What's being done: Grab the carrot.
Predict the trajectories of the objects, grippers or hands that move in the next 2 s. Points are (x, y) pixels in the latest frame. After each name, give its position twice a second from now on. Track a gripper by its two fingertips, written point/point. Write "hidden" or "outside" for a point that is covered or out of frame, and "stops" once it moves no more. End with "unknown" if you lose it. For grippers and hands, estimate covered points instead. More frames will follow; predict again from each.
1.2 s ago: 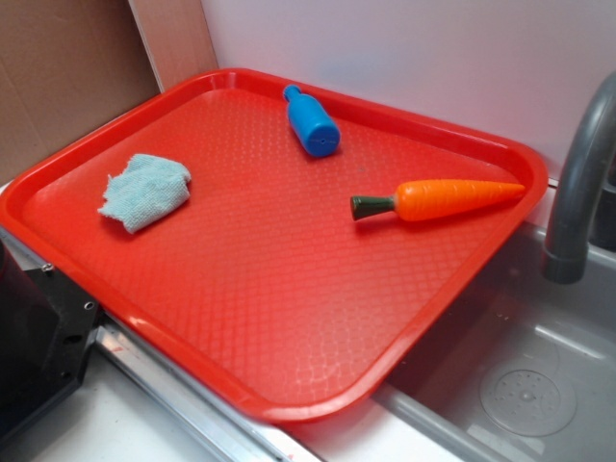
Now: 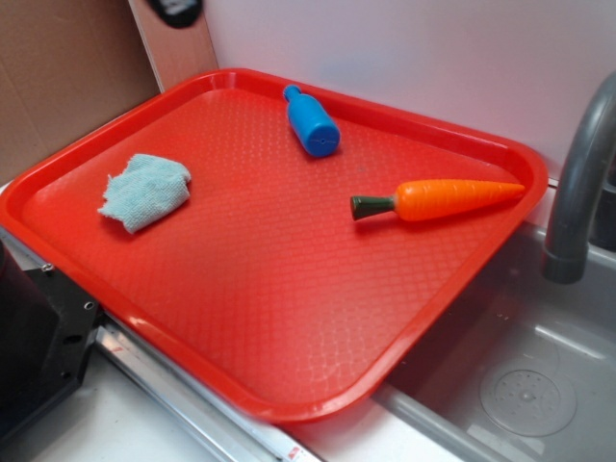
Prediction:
orange toy carrot: (438, 199) (438, 199) (438, 199) (438, 201) (395, 161)
robot's right gripper: outside/(220, 28) (322, 83)/(351, 122) (400, 166)/(425, 209) (437, 202)/(452, 239) (400, 184)/(420, 213)

